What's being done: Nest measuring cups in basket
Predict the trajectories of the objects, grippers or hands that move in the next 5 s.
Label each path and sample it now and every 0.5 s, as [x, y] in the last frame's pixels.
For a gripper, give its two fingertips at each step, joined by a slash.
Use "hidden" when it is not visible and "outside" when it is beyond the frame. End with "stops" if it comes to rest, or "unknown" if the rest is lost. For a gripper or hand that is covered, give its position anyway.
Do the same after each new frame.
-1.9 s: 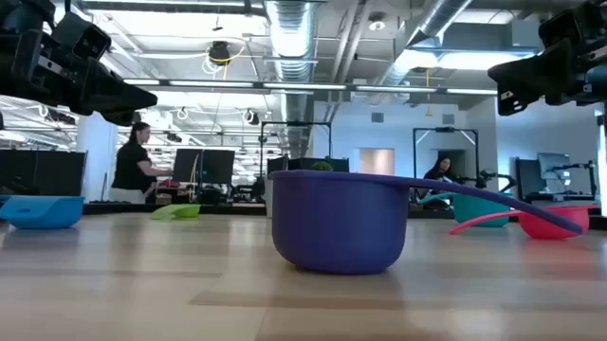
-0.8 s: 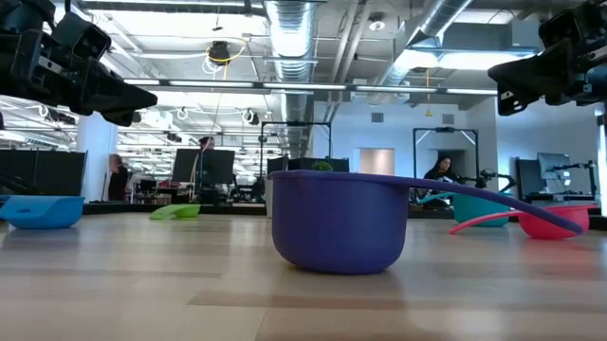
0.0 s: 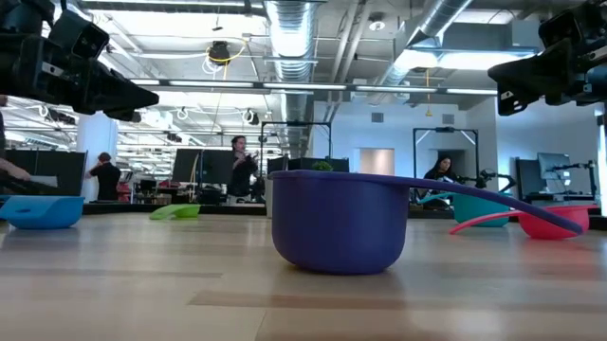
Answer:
robot's left gripper: [155, 100]/[155, 100] [168, 70]/[168, 70] [181, 89]/[181, 89] [202, 98]/[202, 98] [197, 120]/[202, 112] [193, 132]/[201, 121] [181, 144]/[190, 133] [176, 148]/[184, 137] [171, 152]/[180, 142] [167, 155]/[176, 146] [169, 154]/[175, 147]
robot's right gripper: [493, 71]/[489, 73] [483, 72]/[480, 74] [466, 70]/[466, 74] [433, 100]/[434, 102] [380, 100]/[387, 109] [357, 144]/[369, 152] [315, 179]/[327, 183] [314, 194]/[323, 196] [336, 200]/[337, 200] [360, 163]/[360, 163] [435, 162]/[436, 162]

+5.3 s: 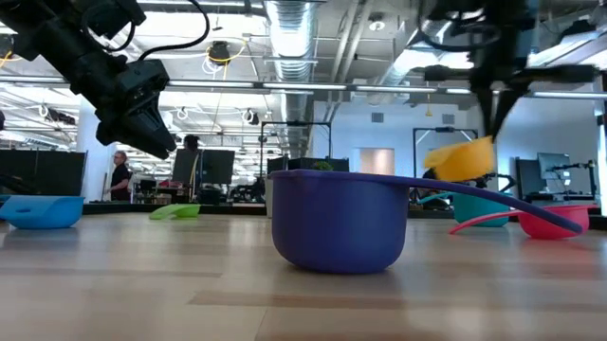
yellow measuring cup: [460, 160] [468, 171] [475, 183] [483, 194] [483, 199] [483, 203] [486, 205] [487, 205] [487, 205] [487, 205] [467, 204]
robot's left gripper: [169, 154]/[175, 148] [170, 153]/[174, 148] [168, 155]/[172, 151] [169, 154]/[174, 149] [178, 157]/[185, 151] [185, 170]/[194, 162] [213, 175]/[223, 165] [315, 166]/[322, 160] [380, 181]/[382, 180] [389, 181]/[389, 181] [369, 185]/[369, 185]
robot's right gripper: [488, 141]/[489, 141] [500, 131]/[502, 131] [492, 165]/[495, 166] [500, 175]/[511, 176] [456, 156]/[476, 160] [439, 199]/[448, 200] [434, 187]/[441, 190] [513, 155]/[523, 155] [525, 174]/[535, 174] [479, 184]/[488, 184] [437, 199]/[445, 200]

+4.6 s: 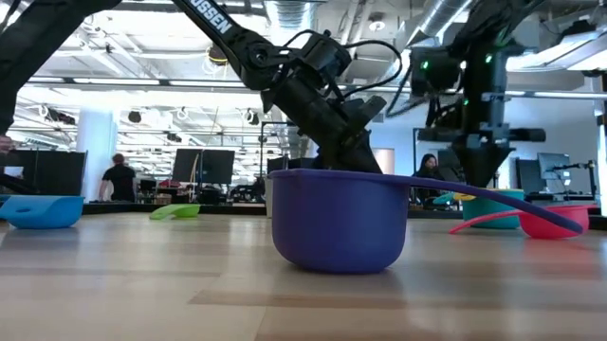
purple measuring cup: [353, 219] [353, 219] [353, 219] [353, 219] [353, 219] [353, 219] [353, 219] [355, 217] [361, 214] [366, 210] [357, 202]
yellow measuring cup: [487, 205] [462, 204] [439, 204] [439, 203] [434, 202] [428, 202] stops
teal measuring cup: [490, 208] [463, 208] [437, 208] [437, 208] [434, 208] [430, 208] stops
robot's left gripper: [383, 183]/[383, 183] [369, 185]/[369, 185] [381, 177]/[381, 177] [402, 194]/[402, 194] [404, 195]/[404, 195] [415, 183]/[415, 183] [342, 138]/[342, 138] [252, 116]/[252, 116] [162, 106]/[163, 95] [109, 95]/[102, 81] [87, 108]/[82, 94]
robot's right gripper: [474, 191]/[482, 191] [430, 196]/[438, 198] [455, 168]/[464, 170] [474, 187]/[482, 188] [455, 194]/[464, 196] [437, 189]/[443, 191] [443, 139]/[450, 145] [410, 109]/[417, 129] [358, 121]/[366, 148] [339, 177]/[349, 190] [354, 199]/[360, 206]

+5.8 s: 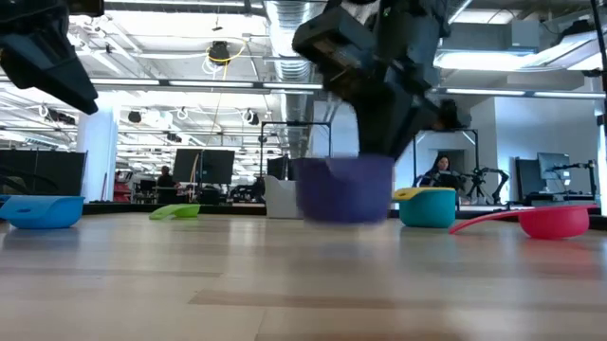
purple measuring cup: [343, 189] [399, 145] [421, 167] [424, 188] [426, 197] stops
robot's left gripper: [100, 106]/[96, 95] [149, 101]/[159, 86] [167, 101]/[177, 88] [136, 129]/[147, 120] [81, 149]/[92, 147] [24, 201]/[37, 202] outside outside outside outside outside
robot's right gripper: [371, 178]/[372, 179] [420, 138]/[422, 138] [438, 160]/[440, 161] [439, 171]/[448, 172] [427, 159]/[448, 164] [418, 140]/[437, 149] [413, 135]/[432, 144] [397, 119]/[415, 132] [401, 114]/[419, 128] [411, 108]/[423, 118] [419, 99]/[426, 106]

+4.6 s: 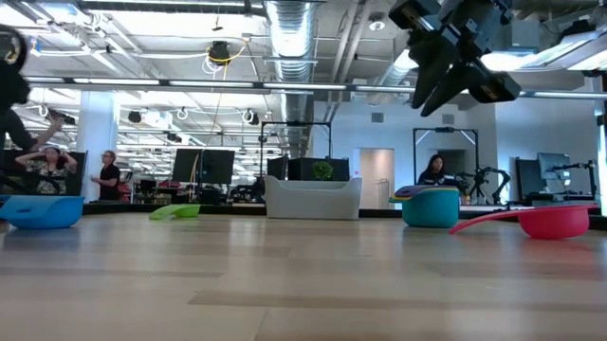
coral measuring cup: hidden [8, 119] [70, 149] [148, 185] [179, 208] [183, 212] [183, 212] [183, 212] [181, 212] [171, 211] [148, 212]
robot's left gripper: outside outside [130, 173]/[129, 173] [182, 210]/[181, 209] [207, 212]/[199, 213] [213, 184]/[200, 186] [211, 130]/[205, 128] [136, 130]/[137, 122] [143, 155]/[154, 146] [148, 202]/[171, 188] [101, 154]/[129, 144]
robot's right gripper: [414, 107]/[424, 115] [419, 97]/[426, 104] [403, 86]/[410, 95] [377, 89]/[384, 98] [378, 93]/[384, 102] [376, 95]/[382, 104] [375, 95]/[381, 104] [368, 88]/[375, 97] [374, 74]/[381, 85] [374, 78]/[382, 94] [366, 83]/[373, 101]

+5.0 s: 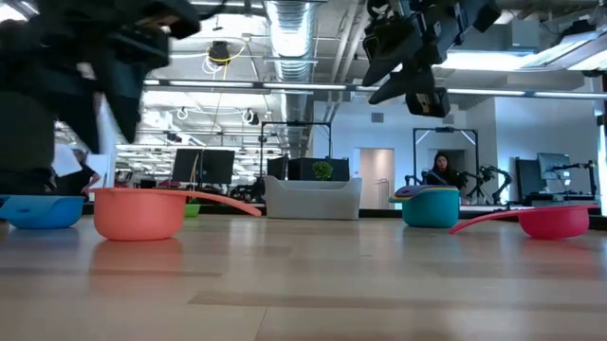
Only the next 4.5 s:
coral measuring cup: [148, 212] [148, 212] [148, 212] [224, 193] [289, 151] [355, 109] [390, 128] [423, 150] [422, 160] [424, 185]
robot's left gripper: [101, 154]/[129, 144] [73, 194]/[114, 186] [115, 202]/[120, 201] [210, 176]/[210, 176] [329, 109]/[329, 109] [350, 103]/[350, 103] [386, 118]/[386, 118] [417, 145]/[417, 145] stops
robot's right gripper: [366, 83]/[373, 101] [364, 86]/[369, 103] [374, 92]/[378, 106] [407, 55]/[409, 68] [427, 36]/[431, 48] [442, 52]/[449, 62] [482, 65]/[491, 74] [497, 55]/[506, 64] stops

